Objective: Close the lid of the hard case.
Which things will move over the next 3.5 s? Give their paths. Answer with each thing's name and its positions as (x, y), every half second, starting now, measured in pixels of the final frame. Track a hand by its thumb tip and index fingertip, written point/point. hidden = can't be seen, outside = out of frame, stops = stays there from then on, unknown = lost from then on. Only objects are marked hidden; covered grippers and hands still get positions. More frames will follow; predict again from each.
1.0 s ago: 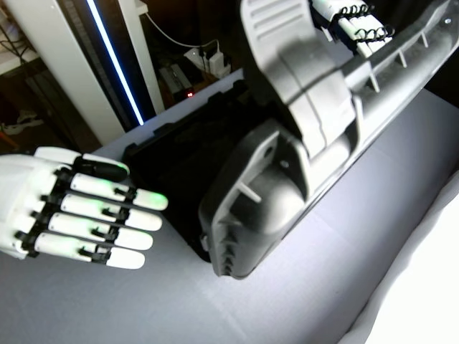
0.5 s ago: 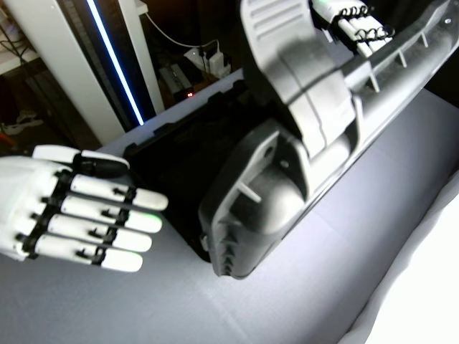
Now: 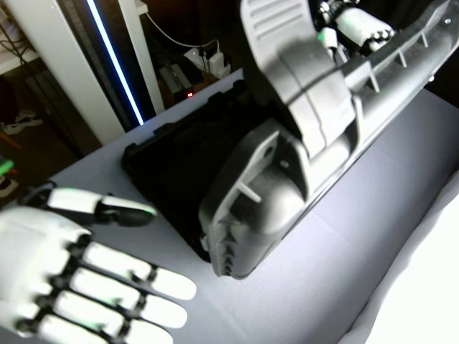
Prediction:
black hard case lid: (321, 138) (321, 138) (283, 122) (256, 122) (236, 131) (224, 138) (227, 149) (231, 159)
left robot hand: (155, 214)/(194, 290) (204, 214)/(273, 288) (191, 198)/(272, 260) (175, 184)/(253, 235) (155, 171)/(221, 210) (136, 163)/(190, 197) (122, 163)/(167, 203) (118, 165)/(158, 207)
right robot hand: (338, 69)/(402, 83) (349, 83)/(425, 104) (343, 79)/(411, 104) (326, 70)/(387, 97) (300, 57)/(355, 85) (282, 48)/(335, 75) (284, 44)/(340, 60) (290, 41)/(351, 45)

